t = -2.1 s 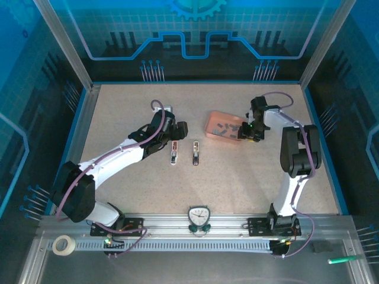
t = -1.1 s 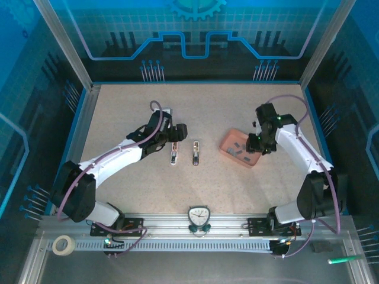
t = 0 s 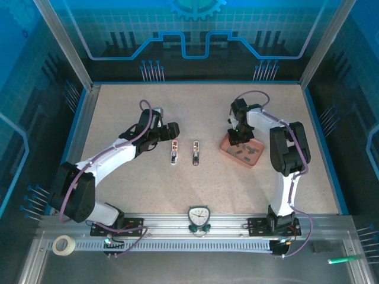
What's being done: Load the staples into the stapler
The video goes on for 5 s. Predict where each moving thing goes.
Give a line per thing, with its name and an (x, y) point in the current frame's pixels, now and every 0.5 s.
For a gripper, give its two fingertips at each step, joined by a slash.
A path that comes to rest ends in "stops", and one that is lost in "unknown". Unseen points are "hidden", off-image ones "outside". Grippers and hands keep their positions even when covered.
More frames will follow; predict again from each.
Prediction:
gray staple strip: (237, 145) (237, 145) hidden hidden (211, 176) (210, 176) (210, 176) (210, 176) (210, 176) hidden hidden
robot's left gripper: (160, 131)/(175, 129) (160, 131)/(175, 129) (158, 134)/(173, 131) (155, 139)/(170, 135) (151, 140)/(165, 135) (151, 140)/(165, 135) (152, 140)/(166, 136) (151, 140)/(165, 135) (151, 139)/(165, 135) (149, 124)/(164, 121) (147, 126)/(162, 123)
robot's right gripper: (233, 144)/(238, 143) (234, 144)/(237, 144) (232, 138)/(235, 138) (213, 163)/(215, 163) (210, 174)/(213, 174) (207, 171)/(213, 171) (207, 175)/(213, 174) (208, 174)/(213, 174) (209, 173)/(212, 173) (202, 160)/(204, 160) (196, 156)/(199, 156)

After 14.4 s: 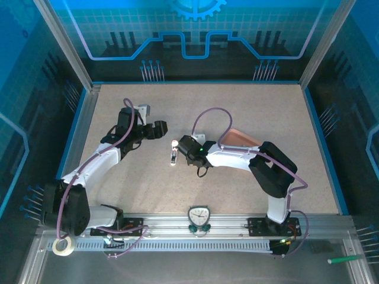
robot's left gripper: (149, 127)/(165, 126) (149, 127)/(165, 126) (149, 127)/(165, 126) (151, 127)/(166, 127) (155, 128)/(169, 128) (157, 129)/(171, 128) stops
robot's right gripper: (197, 156)/(199, 156) (197, 157)/(199, 156) (196, 157)/(202, 156) (198, 149)/(204, 148) (236, 143)/(242, 144) (241, 146)/(247, 147) (242, 145)/(247, 145) (241, 145)/(245, 145) (237, 144)/(240, 144) (231, 141)/(234, 141) (229, 138)/(232, 138)

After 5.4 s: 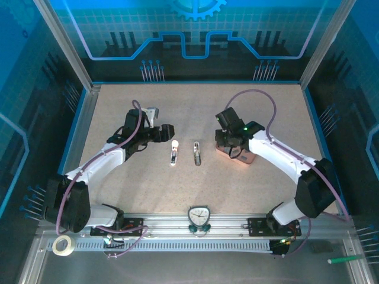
robot's left gripper: (158, 130)/(172, 130) (158, 130)/(172, 130) (158, 130)/(172, 130) (158, 130)/(172, 130) (160, 135)/(174, 134) (175, 152)/(188, 149) (191, 174)/(200, 170) (196, 179)/(203, 176) (196, 181)/(204, 177) (198, 180)/(205, 177) (201, 174)/(209, 171)
robot's right gripper: (221, 139)/(224, 139) (208, 160)/(211, 159) (202, 171)/(206, 171) (201, 177)/(204, 177) (198, 179)/(203, 179) (208, 160)/(215, 161) (227, 165)/(234, 166) (229, 165)/(236, 166) (229, 165)/(236, 166) (230, 163)/(237, 164) (232, 162)/(238, 163)

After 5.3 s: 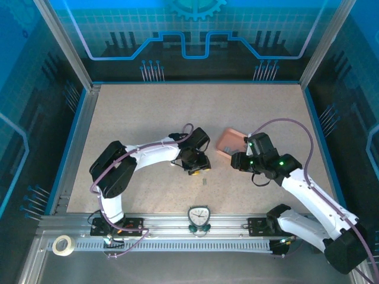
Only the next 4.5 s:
gray staple strip: (204, 182) (204, 182) (204, 182) (204, 182) (204, 182) (203, 179) (202, 175) (198, 170) hidden hidden
robot's left gripper: (198, 173)/(207, 170) (201, 174)/(209, 173) (200, 178)/(207, 178) (201, 179)/(207, 179) (200, 181)/(206, 181) (201, 181)/(205, 181) (202, 179)/(204, 179) (187, 162)/(190, 163) (172, 152)/(175, 152) (172, 152)/(175, 152)

